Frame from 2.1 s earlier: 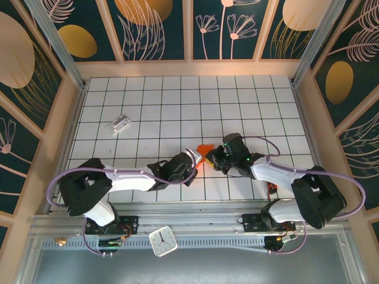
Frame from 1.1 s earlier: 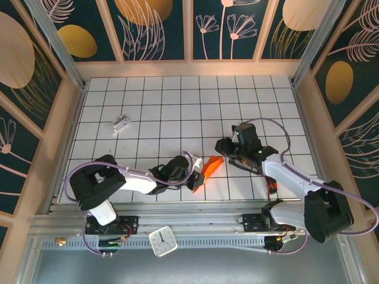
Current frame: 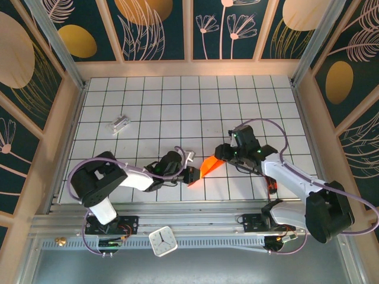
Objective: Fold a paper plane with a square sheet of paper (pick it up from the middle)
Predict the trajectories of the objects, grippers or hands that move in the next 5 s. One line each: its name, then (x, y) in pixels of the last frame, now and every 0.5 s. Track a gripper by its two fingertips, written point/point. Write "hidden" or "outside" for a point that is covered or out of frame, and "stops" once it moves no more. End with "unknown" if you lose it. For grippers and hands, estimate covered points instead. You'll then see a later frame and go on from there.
orange folded paper: (208, 167) (206, 162) (204, 162) (203, 162) (203, 159) (202, 156) (201, 153) (200, 152) (199, 153) (202, 156) (205, 159)
robot's left gripper: (201, 174)/(201, 174) (196, 168)/(196, 168) (198, 170)/(198, 170) (200, 171)/(203, 172) (198, 169)/(204, 173) (194, 166)/(203, 173) (189, 159)/(200, 168) (189, 155)/(199, 165) (188, 155)/(196, 164) (191, 157)/(194, 161) (198, 163)/(198, 163)
robot's right gripper: (216, 154)/(223, 155) (216, 157)/(221, 160) (210, 159)/(213, 161) (209, 163)/(211, 164) (209, 164)/(210, 165) (207, 164)/(208, 165) (206, 164)/(207, 165) (206, 164)/(207, 165) (205, 163)/(206, 163) (205, 163)/(206, 163) (209, 161)/(210, 161)

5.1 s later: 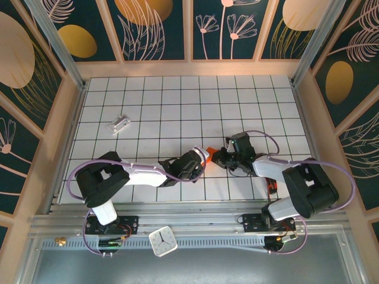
robot's left gripper: (199, 165)/(200, 165) (207, 169)/(208, 169) (209, 170)/(209, 170) (207, 171)/(207, 171) (207, 172)/(207, 172) stops
robot's right gripper: (211, 160)/(212, 160) (215, 159)/(217, 159) (215, 159)/(216, 159) (219, 157)/(221, 158) (223, 154)/(225, 155) (224, 152)/(226, 153) (220, 156)/(223, 157) (214, 156)/(216, 157) (207, 160)/(208, 160) (209, 162)/(210, 162) (212, 163)/(212, 163)

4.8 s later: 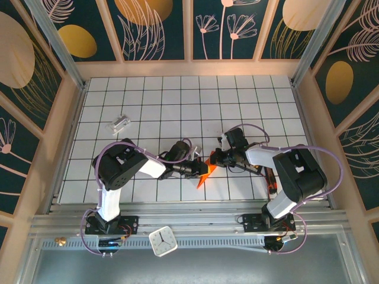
robot's left gripper: (209, 172)/(209, 172) (209, 172)/(209, 172) (209, 172)/(211, 171) (202, 175)/(207, 173) (202, 177)/(207, 177) (208, 176)/(208, 176) (206, 177)/(207, 177) (206, 182)/(207, 182) (206, 178)/(206, 178) (202, 175)/(202, 175) (202, 178)/(202, 178)
robot's right gripper: (210, 162)/(211, 162) (213, 163)/(213, 163) (213, 163)/(214, 163) (213, 163)/(214, 163) (213, 162)/(214, 163) (213, 162)/(214, 162) (213, 162)/(214, 163) (213, 158)/(216, 159) (214, 159)/(217, 159) (202, 162)/(204, 162) (200, 164)/(202, 164)

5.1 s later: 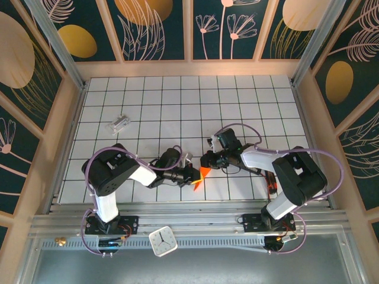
robot's left gripper: (202, 179)/(202, 179) (202, 179)/(202, 179) (202, 179)/(202, 179) (202, 179)/(203, 179) (197, 173)/(200, 171) (198, 177)/(202, 178) (198, 180)/(200, 181) (200, 181)/(200, 181) (200, 183)/(200, 183) stops
robot's right gripper: (200, 165)/(202, 165) (202, 167)/(204, 167) (204, 168)/(206, 168) (205, 169)/(207, 169) (205, 169)/(207, 169) (205, 169)/(207, 169) (205, 168)/(207, 169) (207, 169)/(209, 169) (208, 166)/(211, 166) (208, 165)/(211, 165) (212, 163)/(216, 163)

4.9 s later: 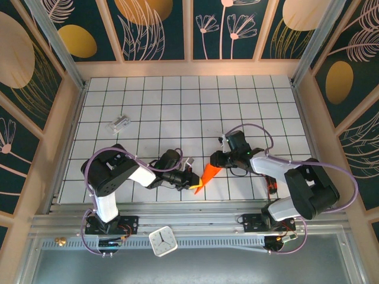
robot's left gripper: (201, 185)/(202, 185) (201, 184)/(201, 184) (195, 177)/(200, 177) (195, 185)/(198, 185) (195, 185)/(197, 186) (202, 180)/(202, 180) (205, 188)/(205, 188) (204, 187)/(204, 187) stops

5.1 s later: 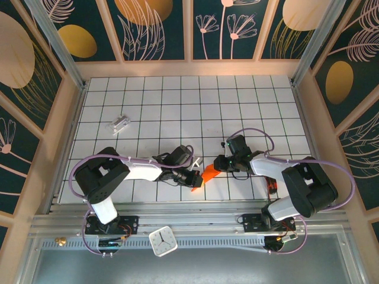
robot's left gripper: (202, 185)/(202, 185) (201, 185)/(201, 185) (200, 185)/(200, 185) (198, 185)/(199, 185) (193, 187)/(193, 187) (188, 188)/(188, 188) (199, 184)/(199, 184) stops
robot's right gripper: (215, 166)/(218, 166) (215, 166)/(218, 166) (215, 166)/(218, 166) (216, 166)/(218, 167) (215, 166)/(217, 166) (215, 166)/(217, 166) (215, 166)/(217, 166) (215, 164)/(217, 164) (207, 177)/(208, 177) (200, 181)/(201, 181) (198, 180)/(199, 180)

